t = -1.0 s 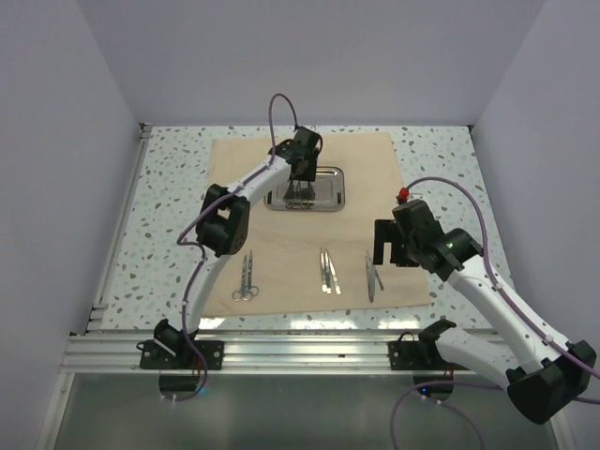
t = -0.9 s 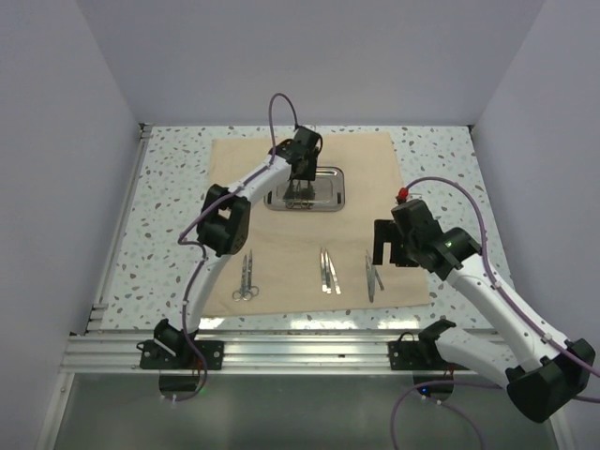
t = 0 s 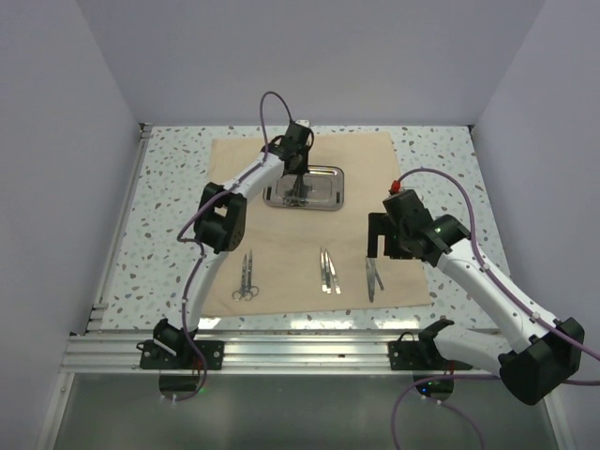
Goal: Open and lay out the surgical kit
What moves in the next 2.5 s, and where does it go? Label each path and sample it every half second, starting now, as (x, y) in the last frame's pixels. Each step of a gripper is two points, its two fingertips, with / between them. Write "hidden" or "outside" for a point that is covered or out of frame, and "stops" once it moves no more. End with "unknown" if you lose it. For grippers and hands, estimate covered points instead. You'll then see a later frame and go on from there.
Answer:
steel ring-handled forceps: (296, 192) (294, 185) (264, 208) (259, 256) (273, 276) (272, 277)
robot's left gripper: (302, 172)/(302, 172) (297, 159)/(297, 159) (259, 178)/(259, 178) (248, 235)/(248, 235) (252, 253)/(252, 253) (240, 245)/(254, 247)
robot's right gripper: (372, 251)/(406, 252) (369, 241)/(403, 241) (366, 238)/(399, 238) (367, 241)/(401, 242) (366, 245)/(399, 245) (365, 247)/(399, 247)

